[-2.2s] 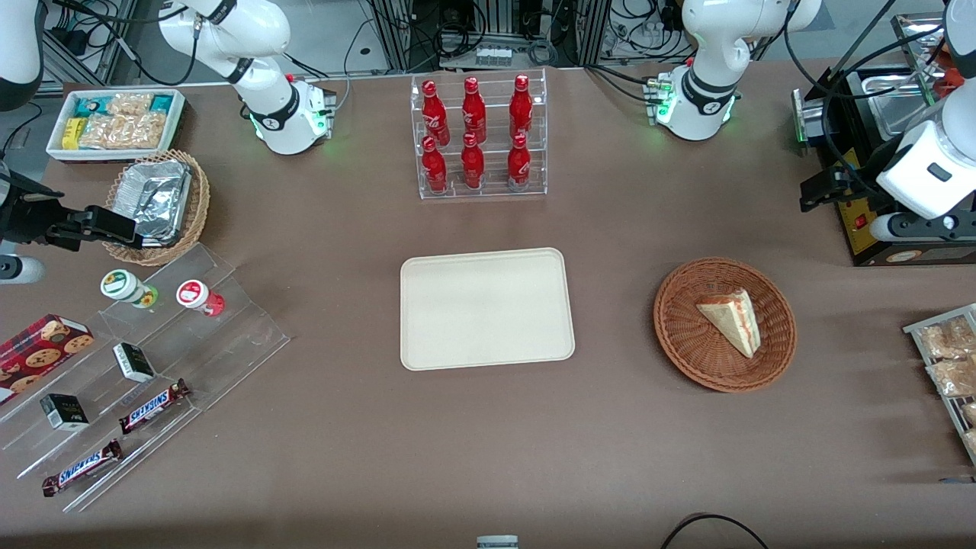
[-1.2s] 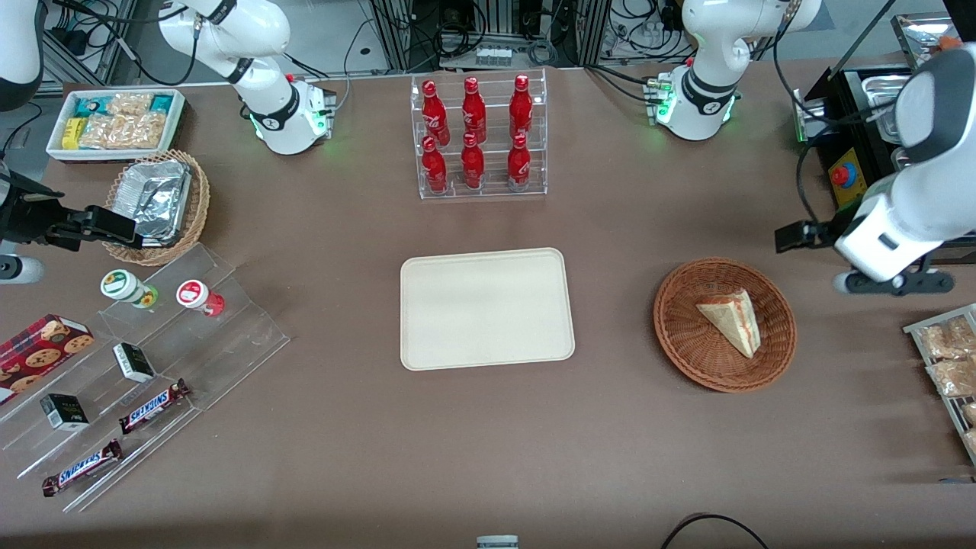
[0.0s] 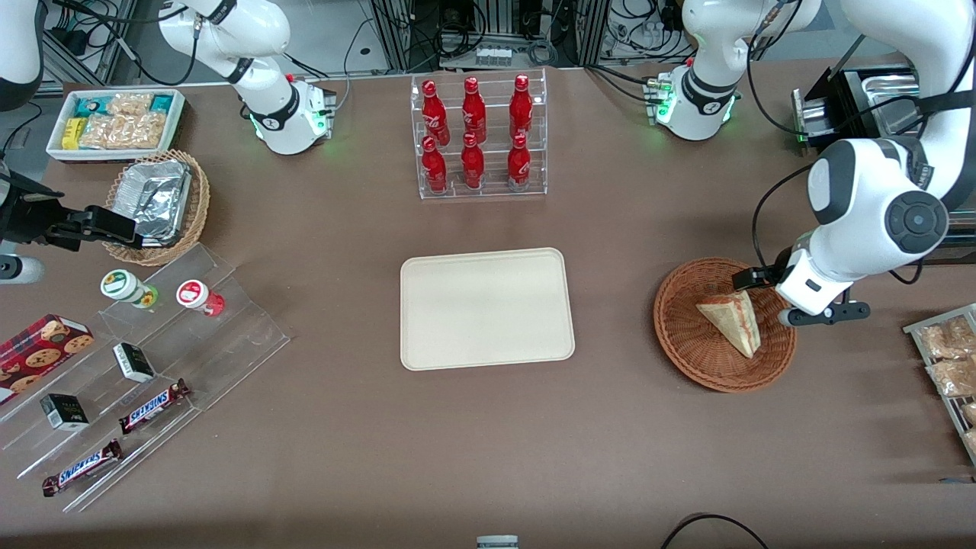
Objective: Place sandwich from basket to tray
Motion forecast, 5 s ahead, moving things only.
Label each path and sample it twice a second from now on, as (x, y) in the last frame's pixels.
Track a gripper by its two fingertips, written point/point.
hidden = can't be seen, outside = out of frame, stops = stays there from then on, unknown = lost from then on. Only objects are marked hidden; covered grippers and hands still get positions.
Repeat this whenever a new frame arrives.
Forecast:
triangular sandwich: (734, 320) (734, 320) (734, 320) (734, 320) (734, 320) (736, 318) (734, 316) (710, 311) (650, 307) (581, 305) (526, 306)
gripper: (739, 287)/(785, 281) (740, 293)/(778, 275) (739, 305)/(772, 282) (730, 317)/(761, 293) (722, 320)/(752, 296) (723, 317)/(742, 301) (734, 305)/(742, 298) (718, 300)/(725, 295) (650, 288)/(657, 285) (572, 280)/(580, 278) (519, 282)/(527, 280)

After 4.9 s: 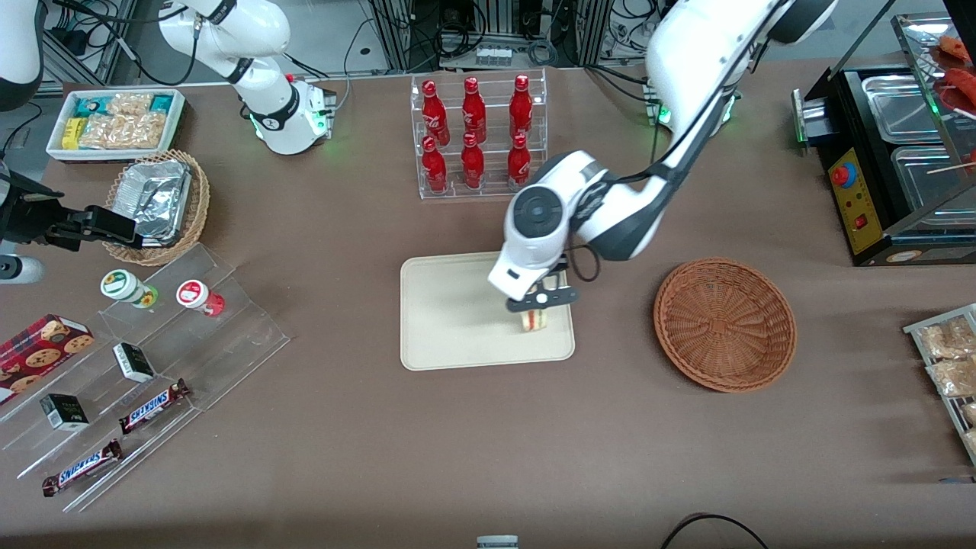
triangular sandwich: (532, 305) (507, 309) (499, 314) stops
gripper: (528, 280)/(536, 278) (500, 287)/(508, 286) (494, 294)/(501, 293) (493, 298)/(500, 297) (494, 300)/(501, 298) (477, 306)/(510, 298) (473, 295)/(517, 284) (528, 301)/(577, 297) (636, 302)/(690, 304) (681, 292)/(736, 295) (711, 265)/(767, 269)

